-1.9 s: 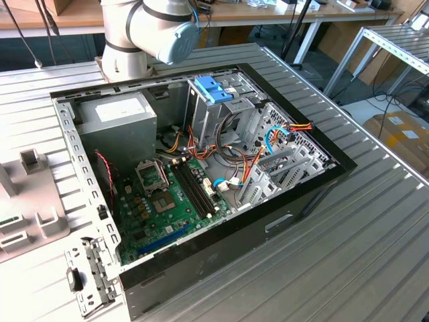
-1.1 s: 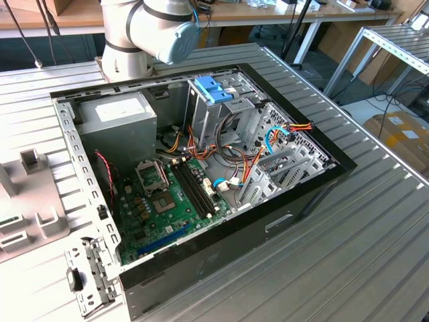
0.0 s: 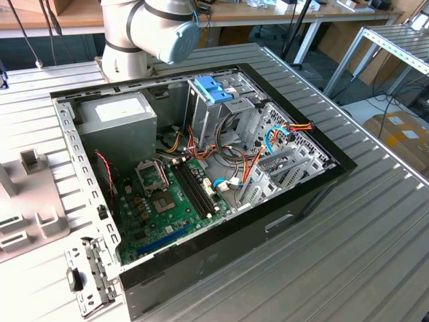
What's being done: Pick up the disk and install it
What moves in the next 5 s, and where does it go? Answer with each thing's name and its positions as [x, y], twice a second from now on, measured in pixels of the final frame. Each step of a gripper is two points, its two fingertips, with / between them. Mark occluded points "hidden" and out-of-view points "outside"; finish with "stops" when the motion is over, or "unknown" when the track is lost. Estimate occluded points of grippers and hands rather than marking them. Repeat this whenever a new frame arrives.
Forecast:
hard disk in blue caddy: [3, 77] [4, 74] [5, 70] [6, 67] [7, 62] [9, 58] [10, 54] [11, 51] [13, 49] [15, 48] [16, 46]

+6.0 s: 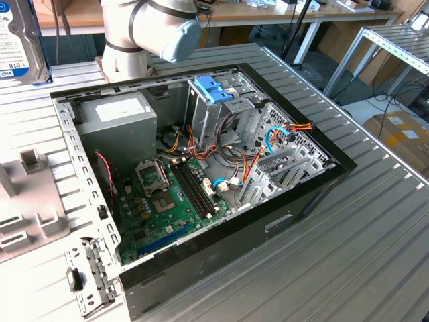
hard disk in blue caddy: [20, 45] [21, 44] [22, 44] [23, 43] [23, 43] [24, 43] [25, 42] [27, 42] [28, 42] stops

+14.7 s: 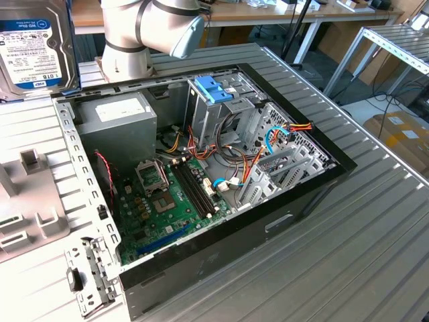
hard disk in blue caddy: [36, 48] [37, 48] [37, 49] [38, 50] [39, 50] [40, 51] [41, 52] [42, 52] stops
gripper: outside outside outside outside/[0, 44] outside/[1, 45] outside/[2, 46] outside/[4, 47] [1, 32]/[7, 48] [3, 33]/[9, 48] stops

